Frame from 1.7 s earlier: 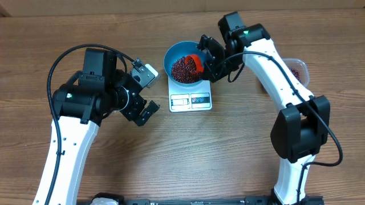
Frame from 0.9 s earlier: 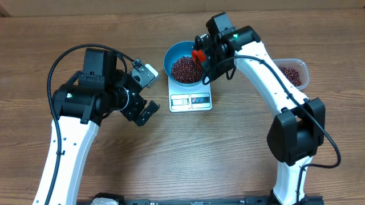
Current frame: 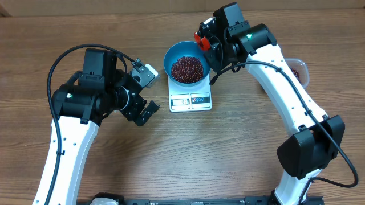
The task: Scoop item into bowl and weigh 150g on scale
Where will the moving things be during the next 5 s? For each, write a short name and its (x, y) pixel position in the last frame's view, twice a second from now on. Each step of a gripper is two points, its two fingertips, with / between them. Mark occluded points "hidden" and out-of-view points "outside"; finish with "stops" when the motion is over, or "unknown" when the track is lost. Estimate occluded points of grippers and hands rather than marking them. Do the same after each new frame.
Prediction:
red measuring scoop: (203, 43) hidden hidden (287, 45) (287, 51) (285, 60) hidden hidden (288, 72) (284, 75) (282, 75)
robot's right gripper: (213, 58)/(213, 58) (208, 60)/(208, 60) (214, 57)/(214, 57) (267, 64)/(267, 64) (296, 73)/(296, 73) (284, 82)/(284, 82) (287, 90)/(287, 90) (293, 90)/(293, 90) (284, 92)/(284, 92) (277, 90)/(277, 90) (278, 83)/(278, 83)

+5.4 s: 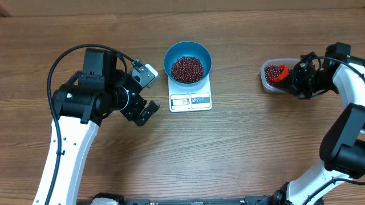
red measuring scoop: (282, 75) (292, 78) (294, 79) (293, 78) (275, 70) (254, 61) (230, 53) (201, 49) (199, 51) (196, 52) (195, 51)
robot's right gripper: (277, 86)/(277, 86) (290, 89)/(290, 89) (293, 90)/(293, 90) (292, 89)/(292, 89) (291, 84)/(291, 84) (271, 74)/(271, 74) (232, 67)/(232, 67) (205, 67)/(205, 67) (207, 65)/(207, 65) (201, 70)/(201, 70) (203, 67)/(203, 67)

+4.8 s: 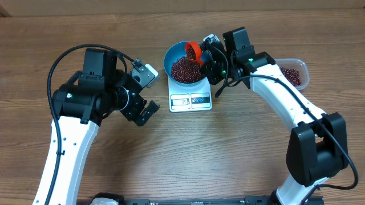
red measuring scoop: (195, 53) (195, 48) (196, 49) (196, 48) (195, 49) (194, 47) (202, 47) (252, 51) (296, 48) hidden hidden
robot's right gripper: (203, 69)/(203, 69) (204, 64)/(204, 64) (205, 66)/(205, 66) (206, 64)/(206, 64) (205, 66)/(205, 66) (207, 64)/(207, 64) (211, 61)/(211, 61) (263, 79)/(263, 79) (298, 78)/(298, 78) (286, 87)/(286, 87) (286, 85)/(286, 85)

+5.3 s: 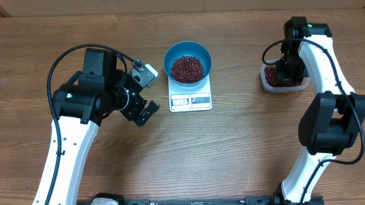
red measuring scoop: hidden hidden hidden (289, 73) (293, 74) (291, 69) (283, 62) (261, 56) (222, 54) (198, 58) (190, 64)
robot's right gripper: (290, 83)/(290, 83) (284, 86)/(284, 86) (274, 87)/(274, 87) (281, 84)/(281, 84) (295, 86)/(295, 86) (298, 85)/(298, 85) (294, 78)/(294, 78) (265, 68)/(265, 68) (230, 70)/(230, 70) (206, 74)/(206, 74) (201, 77)/(201, 77)

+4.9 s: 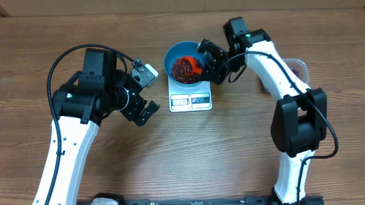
red measuring scoop: (190, 65) (190, 59) (191, 59) (195, 59) (196, 58) (196, 58) (196, 58) (197, 56) (204, 57) (217, 63) (229, 69)
robot's right gripper: (202, 78)/(202, 78) (202, 70)/(202, 70) (204, 70)/(204, 70) (208, 70)/(208, 70) (209, 69)/(209, 69) (209, 69)/(209, 69) (209, 68)/(209, 68) (209, 68)/(209, 68) (215, 65)/(215, 65) (214, 61)/(214, 61) (235, 84)/(235, 84)

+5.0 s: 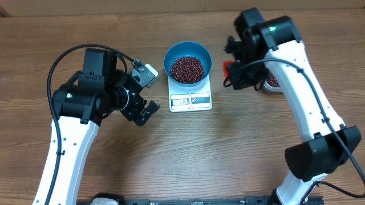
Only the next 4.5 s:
red measuring scoop: (230, 69) hidden hidden (295, 71) (290, 73) (285, 78) (279, 76) (275, 73) (279, 71) (282, 69)
robot's right gripper: (237, 86)/(237, 86) (239, 86)/(239, 86) (270, 81)/(270, 81) (296, 74)/(296, 74) (287, 81)/(287, 81) (285, 85)/(285, 85) (277, 83)/(277, 83) (271, 81)/(271, 81) (278, 79)/(278, 79) (285, 78)/(285, 78)

